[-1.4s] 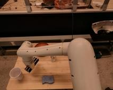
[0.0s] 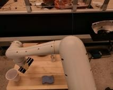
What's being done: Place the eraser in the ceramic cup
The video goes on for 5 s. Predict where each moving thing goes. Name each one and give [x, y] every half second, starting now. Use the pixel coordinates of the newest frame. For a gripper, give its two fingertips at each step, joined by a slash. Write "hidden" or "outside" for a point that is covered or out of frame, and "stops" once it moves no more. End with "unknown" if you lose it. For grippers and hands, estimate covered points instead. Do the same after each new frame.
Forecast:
black and white striped eraser: [26, 65] [25, 65] [24, 64] [22, 64] [21, 63] [20, 63] [19, 62] [18, 62] [17, 62] [16, 63] [15, 64]
robot's right gripper: [23, 69]/[22, 69] [31, 69]/[31, 68] [29, 65]/[29, 65] [24, 63]/[23, 62] [21, 60]/[21, 59] [18, 63]/[18, 62] [17, 64]/[16, 64] [15, 66]/[14, 65] [14, 68]/[13, 68] [14, 70]/[13, 70] [14, 72]/[13, 72]

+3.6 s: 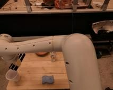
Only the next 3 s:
black and white striped eraser: [17, 62] [16, 62] [16, 63] [15, 64] [14, 65] [13, 66] [12, 67]
robot's right gripper: [15, 66]/[14, 66] [14, 68]/[13, 68] [14, 71]/[13, 70] [14, 73]/[13, 72] [15, 73]/[14, 73] [11, 72]/[10, 72] [12, 72]/[6, 72]

